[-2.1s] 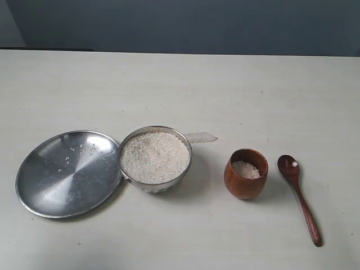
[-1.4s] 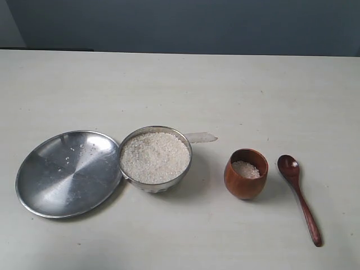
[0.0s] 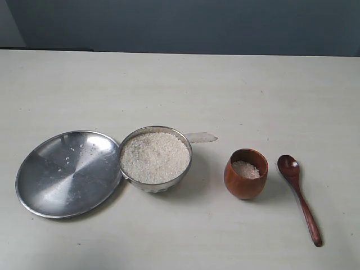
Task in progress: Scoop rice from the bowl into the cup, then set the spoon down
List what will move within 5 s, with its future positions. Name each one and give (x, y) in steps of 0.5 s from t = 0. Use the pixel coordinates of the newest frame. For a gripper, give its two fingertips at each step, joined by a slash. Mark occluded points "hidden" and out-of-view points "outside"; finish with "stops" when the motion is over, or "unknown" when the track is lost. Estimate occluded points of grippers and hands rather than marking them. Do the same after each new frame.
robot's right gripper: outside outside outside outside outside (359, 109)/(359, 109) (316, 165)/(316, 165) (313, 192)/(313, 192) (306, 206)/(306, 206) (299, 210)/(316, 208) (301, 222)/(318, 219)

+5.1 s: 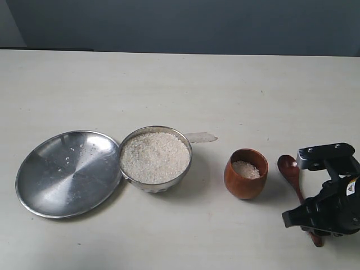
dark red wooden spoon: (300, 196) (300, 187) (305, 146) (258, 122) (191, 136) (169, 145) (174, 146) (179, 157) (174, 162) (174, 162) (181, 160)
robot's right gripper: (300, 225)/(318, 222) (302, 227)/(311, 226) (315, 176)/(326, 174) (278, 140)/(286, 133) (209, 137)/(211, 127) (204, 147)/(206, 137) (201, 155)/(204, 145) (211, 168)/(214, 158) (203, 180)/(204, 169) (204, 182)/(206, 171) (210, 175)/(214, 165)

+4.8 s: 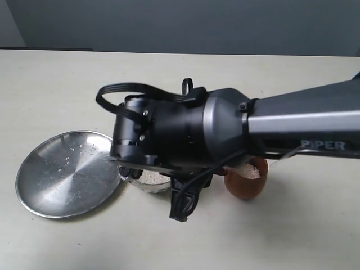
dark red wooden spoon: (178, 160) (185, 159) (186, 161) (193, 132) (205, 110) (215, 119) (249, 135) (283, 151) (294, 158) (291, 160) (288, 159)
robot's right gripper: (205, 179)/(208, 168) (213, 179)/(217, 169) (209, 186)/(214, 176) (213, 164)/(219, 155) (228, 140)/(235, 131) (235, 136)/(242, 127) (283, 126)/(291, 119) (322, 184)/(329, 175) (319, 192)/(326, 184) (313, 194)/(320, 186) (316, 191)/(322, 182)

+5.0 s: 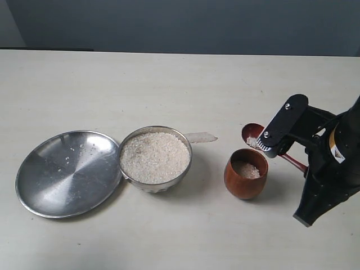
dark red wooden spoon: (288, 159) (292, 158) (292, 159) (290, 162) (293, 160) (287, 157) (285, 157) (284, 158) (285, 158) (224, 149) (137, 135)
robot's right gripper: (316, 191)/(322, 182) (323, 190)/(329, 180) (326, 194)/(332, 183) (329, 188)/(334, 178) (335, 188)/(338, 176) (329, 184)/(331, 172) (326, 178)/(329, 166) (326, 182)/(328, 170) (325, 184)/(329, 172) (255, 185)/(263, 177) (142, 173)/(152, 168)

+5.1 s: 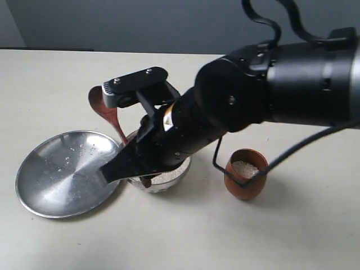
dark red wooden spoon: (121, 133) (66, 132) (58, 145) (60, 159) (64, 169) stops
steel bowl of rice: (155, 159) (155, 159) (155, 159) (153, 157) (150, 155) stops
robot's right gripper: (130, 172)/(140, 167) (76, 168)/(86, 163) (59, 171)/(70, 166) (58, 186)/(74, 179) (34, 164)/(56, 155) (110, 96)/(110, 96) (158, 26)/(158, 25) (232, 38)/(232, 38) (310, 54)/(310, 54) (341, 111)/(341, 111) (349, 121)/(350, 121)

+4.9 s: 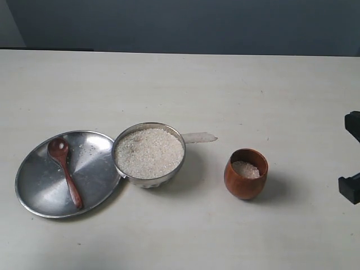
robot's right gripper: (349, 121)/(350, 121) (358, 117)/(358, 116) outside outside outside outside outside outside outside outside outside

